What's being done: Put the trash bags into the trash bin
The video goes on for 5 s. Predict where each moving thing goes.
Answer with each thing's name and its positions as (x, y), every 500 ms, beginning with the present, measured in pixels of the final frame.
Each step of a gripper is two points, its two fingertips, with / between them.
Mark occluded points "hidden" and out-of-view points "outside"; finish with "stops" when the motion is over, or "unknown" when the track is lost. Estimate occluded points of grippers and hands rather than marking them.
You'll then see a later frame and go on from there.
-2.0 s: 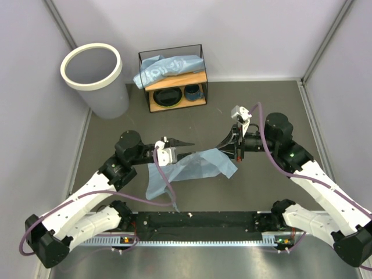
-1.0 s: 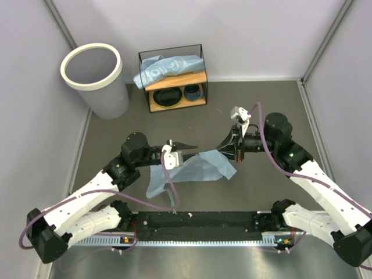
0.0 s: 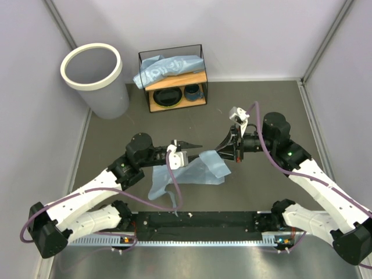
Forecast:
robot's left gripper: (203, 147)/(204, 154) (207, 153)/(208, 156) (204, 150)/(204, 150) (190, 145)/(190, 145) (195, 146)/(195, 146) (196, 148)/(196, 148) (197, 147)/(197, 147) (196, 147)/(196, 147) (190, 146)/(190, 146) (200, 147)/(200, 147) (203, 150)/(203, 150)
robot's right gripper: (210, 154)/(210, 154) (209, 155)/(209, 155) (208, 139)/(211, 134) (211, 146)/(215, 144) (197, 160)/(199, 158) (191, 125)/(196, 122) (195, 145)/(202, 138) (196, 147)/(196, 147) (210, 148)/(210, 148) (203, 155)/(210, 147) (201, 147)/(205, 141)

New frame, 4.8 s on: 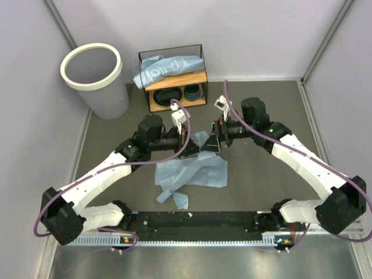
light blue trash bag: (191, 171) (192, 169) (192, 166) (192, 164) (195, 167) (198, 169) (200, 170) (200, 164) (195, 157) (188, 159) (188, 156)
robot's left gripper: (203, 150)/(203, 150) (196, 148)/(196, 148) (191, 127)/(191, 127) (191, 141)/(195, 150) (195, 149)/(197, 157) (201, 153)/(203, 159) (205, 157)/(206, 160) (197, 158)/(197, 158) (185, 139)/(185, 139) (195, 140)/(195, 140) (194, 137)/(194, 137)
robot's right gripper: (200, 149)/(207, 141) (208, 144)/(208, 144) (212, 150)/(212, 150) (211, 146)/(211, 146) (210, 145)/(210, 145) (210, 146)/(210, 146) (210, 145)/(210, 145) (212, 145)/(212, 145) (220, 139)/(220, 139) (212, 124)/(224, 120) (219, 154)/(229, 154)

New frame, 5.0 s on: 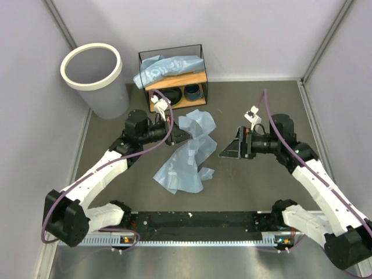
light blue trash bag: (188, 156) (187, 156) (188, 156) (193, 157) (196, 165) (196, 171) (197, 155) (206, 124) (221, 89) (213, 135) (219, 97)
robot's left gripper: (193, 136)/(193, 136) (196, 138)/(196, 138) (193, 138)/(193, 138) (185, 126)/(188, 127) (185, 147)/(191, 150) (200, 155)/(204, 156) (191, 148)/(191, 148) (165, 111)/(165, 111) (191, 117)/(191, 117) (193, 102)/(193, 102) (199, 157)/(199, 157)
robot's right gripper: (219, 154)/(228, 155) (198, 150)/(206, 150) (197, 151)/(197, 151) (212, 156)/(212, 156) (209, 152)/(209, 152) (205, 154)/(205, 154) (214, 150)/(214, 150) (245, 126)/(245, 126) (240, 128)/(240, 128) (237, 106)/(237, 106) (220, 172)/(220, 172)

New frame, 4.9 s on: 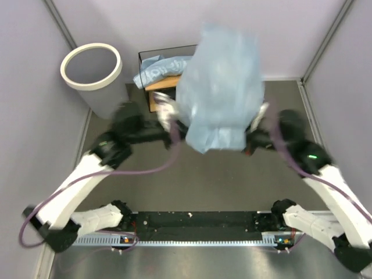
light blue trash bag: (221, 90) (209, 139) (210, 164) (215, 124) (224, 134) (220, 118) (214, 144) (203, 166) (201, 171) (200, 171) (199, 174)
robot's left gripper: (196, 132)/(196, 132) (180, 83)/(180, 83) (180, 118)/(180, 118) (170, 106)/(170, 106) (192, 57)/(192, 57) (195, 161)/(195, 161) (190, 103)/(190, 103) (196, 126)/(196, 126) (202, 135)/(202, 135) (204, 147)/(204, 147) (204, 150)/(204, 150)
robot's right gripper: (225, 142)/(225, 142) (245, 100)/(245, 100) (235, 165)/(235, 165) (251, 138)/(251, 138) (255, 72)/(255, 72) (232, 170)/(232, 170) (233, 152)/(233, 152) (238, 161)/(247, 151) (223, 165)/(233, 156) (214, 164)/(225, 150) (218, 165)/(224, 144)

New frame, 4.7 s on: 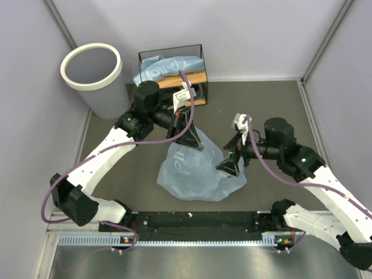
light blue trash bag: (199, 170) (199, 177) (215, 160) (251, 132) (299, 102) (301, 111) (302, 120) (302, 126) stops
grey trash bin with white rim: (96, 80) (96, 80) (96, 80) (96, 80) (96, 80) (96, 80) (96, 80) (96, 80) (96, 79) (96, 80) (96, 98)
robot's left gripper: (203, 148)/(203, 148) (204, 151)/(204, 151) (199, 129)/(199, 129) (181, 85)/(190, 95) (152, 92)/(164, 105) (162, 124)/(170, 133) (152, 117)/(164, 128) (103, 68)/(122, 82) (100, 74)/(115, 88) (105, 84)/(111, 92) (105, 102)/(111, 110)
robot's right gripper: (216, 166)/(223, 148) (212, 167)/(216, 147) (224, 147)/(224, 147) (288, 84)/(288, 84) (303, 84)/(303, 84) (293, 141)/(293, 141) (303, 147)/(323, 145) (295, 122)/(317, 112) (282, 130)/(301, 121) (281, 130)/(299, 122) (279, 130)/(297, 121)

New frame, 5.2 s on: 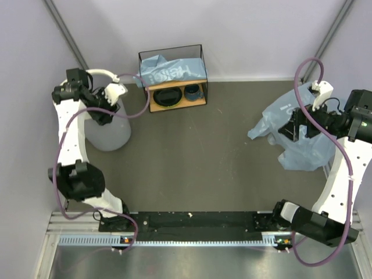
grey trash bin with white rim: (98, 109) (144, 125) (167, 134) (176, 140) (175, 144) (174, 146) (176, 147) (176, 150) (178, 149) (185, 148) (188, 152)
robot's left gripper: (105, 113)/(111, 121) (151, 141)/(154, 152) (186, 150)/(186, 162) (180, 154)/(180, 166) (180, 152)/(178, 174) (135, 115)/(151, 130) (133, 139)/(146, 145) (141, 130)/(143, 131) (136, 134)/(149, 140) (141, 129)/(151, 134) (148, 124)/(158, 136)
robot's right gripper: (279, 130)/(296, 121) (277, 130)/(295, 121) (272, 129)/(288, 121) (232, 123)/(245, 113) (206, 121)/(219, 109) (199, 123)/(209, 114) (201, 121)/(202, 120) (202, 114)/(203, 114) (200, 124)/(206, 117) (203, 116)/(203, 115) (206, 117)/(206, 116)

